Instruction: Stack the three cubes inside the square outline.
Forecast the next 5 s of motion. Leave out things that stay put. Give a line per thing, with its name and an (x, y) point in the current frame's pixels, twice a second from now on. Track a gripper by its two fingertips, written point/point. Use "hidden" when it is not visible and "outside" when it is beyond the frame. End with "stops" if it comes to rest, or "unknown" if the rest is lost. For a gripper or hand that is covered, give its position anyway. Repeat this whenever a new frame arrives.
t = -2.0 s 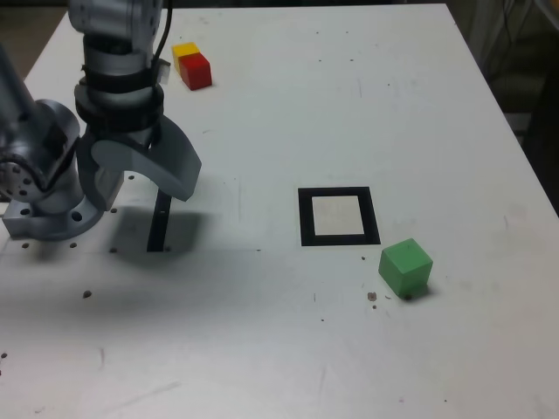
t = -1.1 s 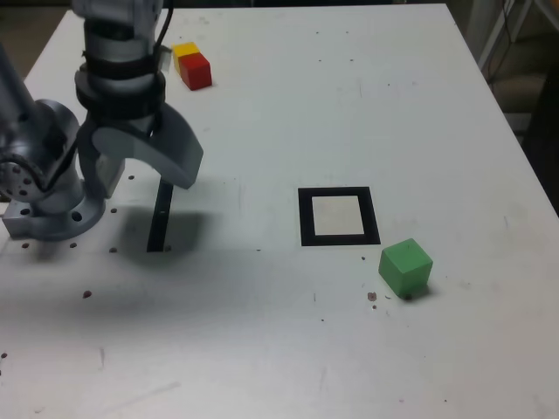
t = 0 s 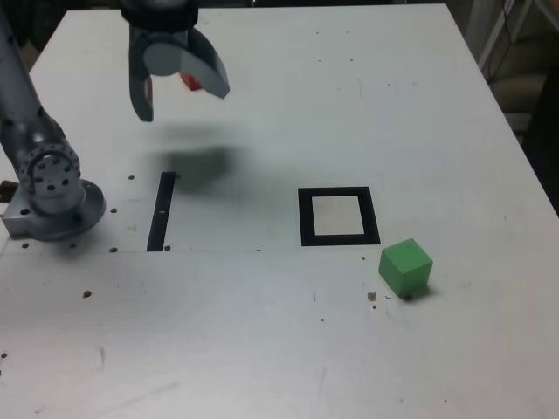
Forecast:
red cube: (196, 72) (196, 72) (196, 72) (196, 72) (196, 72) (197, 72) (200, 71) (204, 68) (227, 71) (245, 88) (275, 116)
yellow cube: (187, 59) (187, 59) (187, 59) (187, 59) (188, 59) (191, 58) (196, 57) (200, 54) (225, 56) (243, 72) (274, 98)
gripper: (223, 117)/(152, 113) (217, 94)/(154, 93) (219, 74)/(159, 75) (224, 76)/(169, 75) (226, 86)/(181, 84) (206, 84)/(185, 83) (204, 85)/(185, 84) (212, 80)/(192, 79) (238, 86)/(215, 83) (256, 104)/(232, 101) (286, 132)/(259, 127)

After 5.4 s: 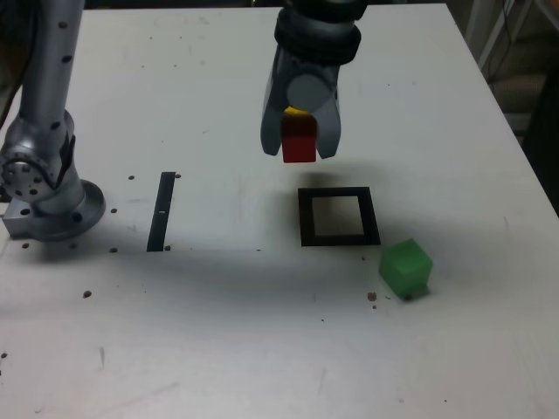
red cube: (299, 139) (326, 172) (334, 188) (335, 199) (337, 203) (339, 205) stops
yellow cube: (299, 120) (327, 152) (335, 168) (336, 178) (337, 180) (338, 180) (338, 181) (338, 181) (338, 181) (335, 169) (331, 155)
gripper: (310, 157)/(283, 151) (335, 192)/(308, 185) (341, 207)/(314, 199) (342, 217)/(315, 209) (385, 229)/(315, 209) (384, 205)/(310, 189) (376, 182)/(304, 168) (369, 190)/(307, 176) (339, 191)/(312, 185) (335, 189)/(313, 184) (333, 173)/(310, 168)

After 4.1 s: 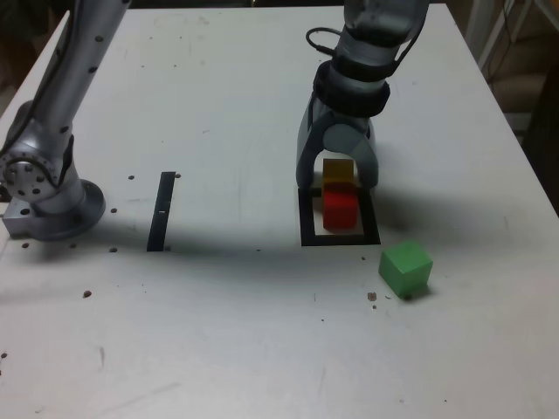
yellow cube: (338, 181) (334, 166) (330, 152) (332, 153) (338, 164) (343, 174) (342, 180) stops
gripper: (334, 189)/(312, 184) (335, 189)/(313, 183) (333, 165)/(311, 161) (335, 152)/(311, 146) (343, 174)/(318, 168) (350, 186)/(326, 180) (392, 197)/(319, 177) (382, 172)/(307, 155) (408, 153)/(327, 139) (460, 164)/(369, 145) (478, 211)/(395, 169)

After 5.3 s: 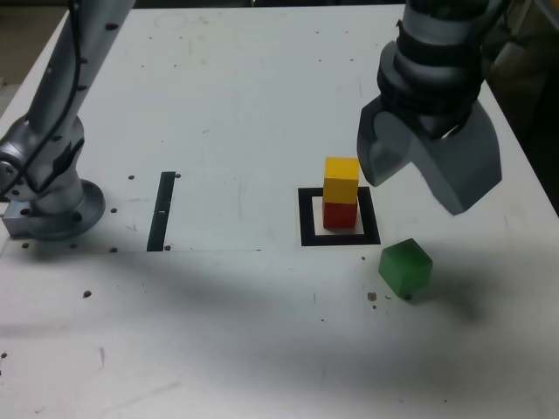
green cube: (405, 267) (405, 267) (405, 267) (405, 267) (404, 267) (389, 229) (371, 182) (353, 135) (340, 133) (339, 143) (343, 153)
gripper: (463, 233)/(392, 178) (444, 267)/(383, 207) (439, 296)/(384, 238) (421, 295)/(385, 258) (416, 289)/(392, 265) (412, 270)/(388, 246) (408, 191)/(379, 171) (374, 146)/(341, 134) (355, 144)/(322, 137) (352, 161)/(320, 153) (383, 174)/(324, 157)

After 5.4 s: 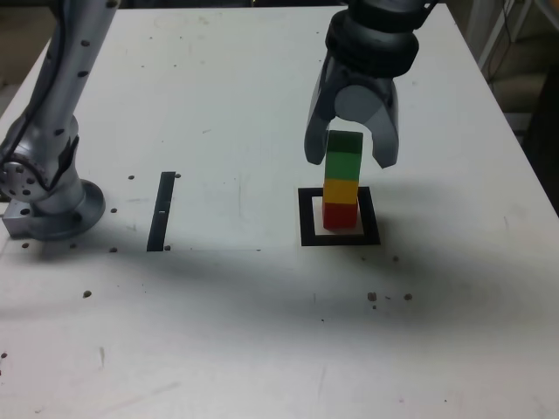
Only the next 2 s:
gripper: (398, 174)/(320, 152) (370, 134)/(288, 116) (264, 112)/(183, 93) (212, 166)/(134, 144) (206, 205)/(129, 188)

